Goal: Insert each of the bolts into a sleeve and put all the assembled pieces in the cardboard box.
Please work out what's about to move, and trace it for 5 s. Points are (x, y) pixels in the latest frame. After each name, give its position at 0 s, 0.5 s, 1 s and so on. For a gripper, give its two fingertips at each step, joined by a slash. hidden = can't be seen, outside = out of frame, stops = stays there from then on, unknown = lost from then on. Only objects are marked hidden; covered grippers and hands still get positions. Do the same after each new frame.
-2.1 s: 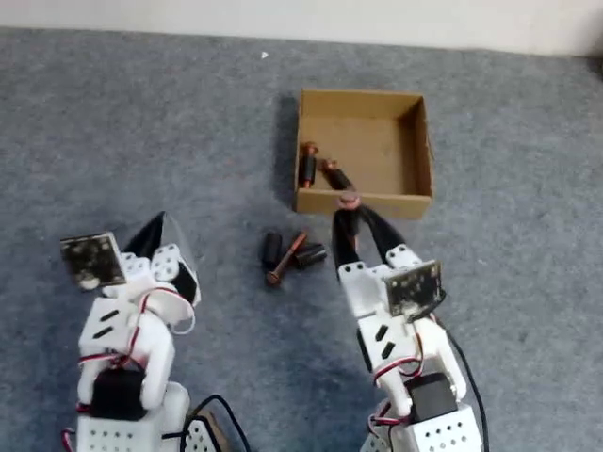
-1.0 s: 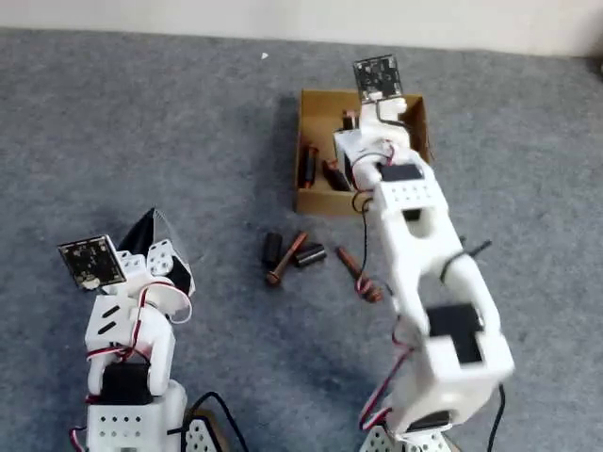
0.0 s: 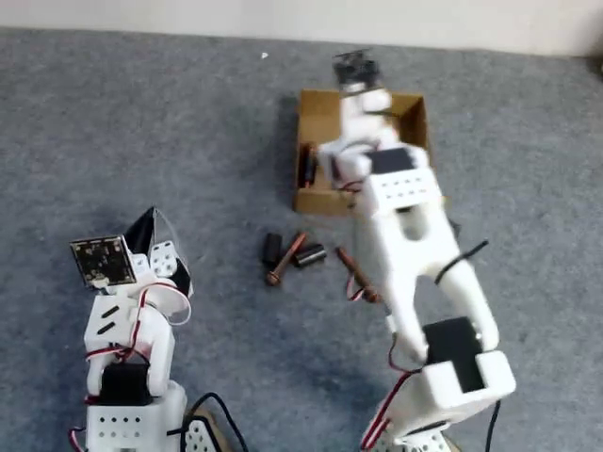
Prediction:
black sleeve: (272, 250) (272, 250) (272, 250) (272, 250) (272, 250) (272, 250) hidden hidden (429, 213) (466, 208) (493, 209)
left gripper: (153, 206)/(156, 207) (126, 209)/(130, 209) (124, 209)/(128, 209) (124, 209)/(128, 209) (124, 209)/(128, 209) (123, 209)/(127, 209) (123, 209)/(127, 209) (129, 211)/(134, 212) (188, 223)/(193, 225) (244, 240)/(253, 245) (277, 250)/(282, 272)
right gripper: (332, 155)/(359, 151) (272, 217)/(300, 215) (261, 242)/(288, 236) (261, 251)/(287, 246) (263, 254)/(284, 248) (264, 253)/(282, 246) (266, 234)/(284, 228) (343, 225)/(361, 222) (407, 217)/(426, 221) (454, 210)/(472, 220) (481, 209)/(498, 222)

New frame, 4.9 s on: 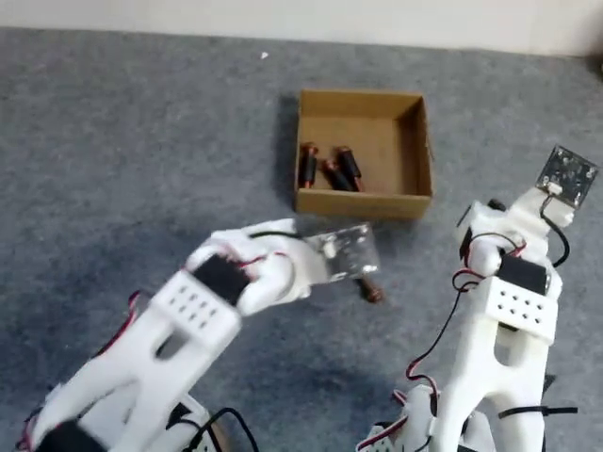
black sleeve: (493, 210) (496, 206) (497, 204) (497, 204) (497, 206) (496, 208) (443, 216) (377, 225) (340, 243) (322, 250) (306, 253)
copper bolt: (361, 277) (361, 277) (361, 277) (361, 277) hidden hidden hidden hidden (260, 241) (243, 216) (246, 204)
left gripper: (269, 250)/(275, 270) (309, 254)/(311, 278) (343, 260)/(340, 284) (359, 269)/(353, 283) (353, 272)/(347, 280) (338, 271)/(332, 278) (308, 260)/(308, 266) (275, 247)/(283, 252) (260, 234)/(273, 240) (237, 207)/(251, 208) (236, 196)/(252, 193)
right gripper: (481, 210)/(497, 222) (483, 207)/(500, 219) (484, 205)/(501, 218) (484, 205)/(501, 218) (484, 207)/(501, 219) (483, 209)/(500, 221) (429, 216)/(450, 225) (363, 225)/(388, 229) (327, 247)/(351, 245) (309, 254)/(333, 248) (293, 256)/(316, 245)

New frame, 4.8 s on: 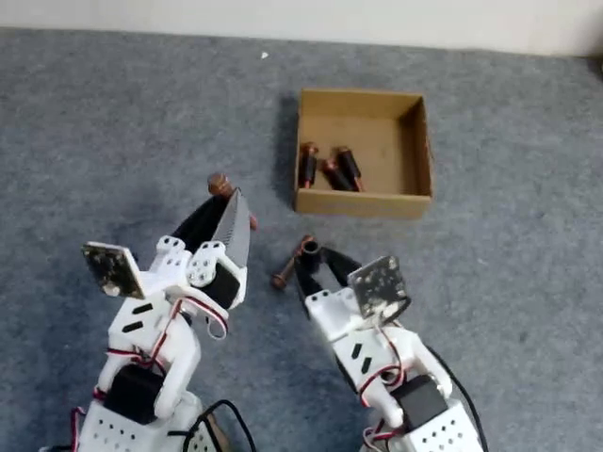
black sleeve: (311, 254) (298, 250) (298, 250) (298, 250) (298, 250) (298, 250) (298, 250) (297, 251) (299, 253) (306, 252) (312, 250)
copper bolt: (233, 201) (267, 210) (271, 212) (273, 212) (276, 214) (283, 221) (290, 229) (296, 239) (299, 253) (306, 250) (312, 248)
left gripper: (223, 191)/(238, 188) (254, 202)/(272, 200) (260, 204)/(278, 202) (261, 204)/(279, 203) (263, 205)/(282, 205) (270, 212)/(289, 211) (278, 219)/(299, 220) (285, 227)/(308, 233) (263, 234)/(297, 248) (224, 233)/(253, 241) (192, 250)/(202, 254)
right gripper: (298, 258)/(322, 250) (285, 252)/(307, 238) (285, 252)/(307, 238) (285, 252)/(307, 238) (285, 251)/(307, 237) (286, 251)/(306, 236) (287, 251)/(308, 236) (287, 252)/(309, 237) (287, 252)/(310, 236) (293, 252)/(317, 232) (299, 250)/(322, 230)

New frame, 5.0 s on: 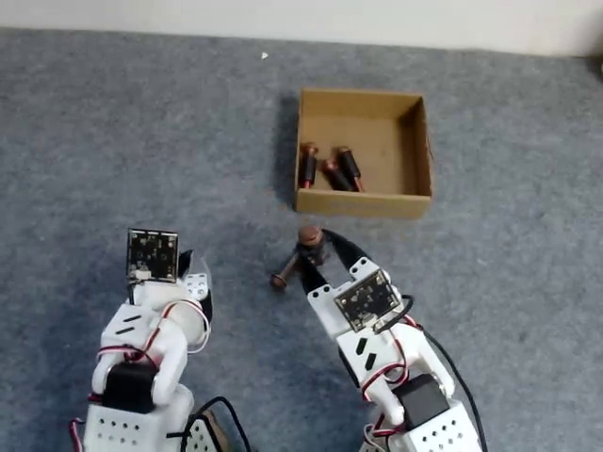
black sleeve: (312, 250) (363, 225) hidden hidden hidden hidden (408, 174) stops
copper bolt: (312, 248) (364, 223) hidden hidden hidden hidden (408, 176) stops
left gripper: (192, 250)/(202, 254) (193, 246)/(198, 248) (193, 246)/(198, 248) (193, 246)/(198, 248) (193, 246)/(198, 248) (193, 246)/(198, 248) (193, 246)/(198, 248) (193, 246)/(198, 248) (185, 245)/(189, 247) stops
right gripper: (299, 250)/(322, 230) (349, 219)/(377, 208) (365, 202)/(392, 195) (382, 184)/(408, 181) (393, 169)/(418, 169) (377, 161)/(405, 159) (322, 218)/(351, 220) (299, 248)/(326, 257) (298, 252)/(325, 263) (299, 254)/(324, 260) (302, 258)/(325, 255)

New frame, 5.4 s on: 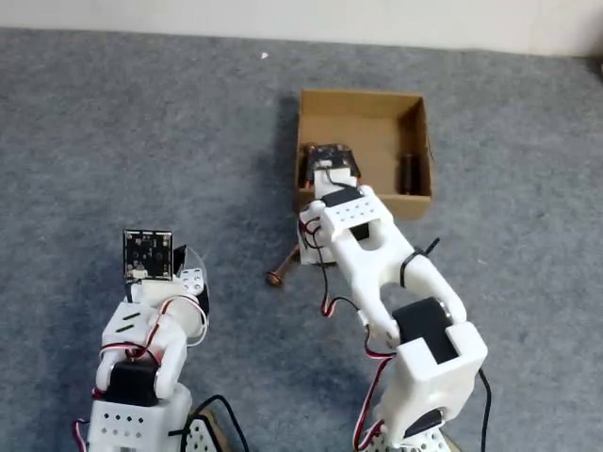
black sleeve: hidden hidden (349, 228) (374, 217) (384, 217) stops
copper bolt: (287, 262) (287, 262) (287, 262) (287, 262) (287, 262) (287, 262) (287, 262) (299, 266) (299, 266) hidden hidden
left gripper: (185, 245)/(189, 247) (185, 245)/(189, 247) (192, 245)/(200, 247) (215, 245)/(233, 252) (234, 246)/(259, 261) (239, 252)/(264, 269) (263, 252)/(285, 267) (278, 255)/(299, 269) (285, 249)/(306, 264) (288, 261)/(309, 274) (289, 262)/(308, 275)
right gripper: (310, 255)/(329, 253) (318, 249)/(337, 251) (338, 231)/(357, 237) (363, 219)/(380, 228) (372, 218)/(389, 228) stops

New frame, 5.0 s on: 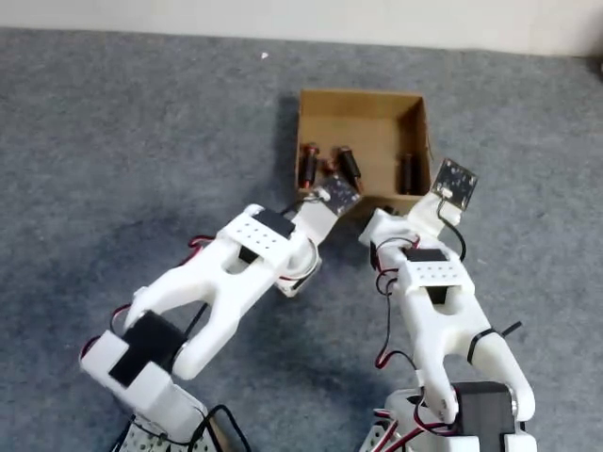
left gripper: (289, 262)/(308, 275) (296, 266)/(305, 273) (276, 256)/(286, 259) (249, 252)/(262, 252) (237, 251)/(254, 251) (224, 250)/(246, 250) (219, 246)/(240, 253) (233, 243)/(242, 263) (251, 247)/(249, 269) (259, 249)/(253, 267) (261, 253)/(254, 264)

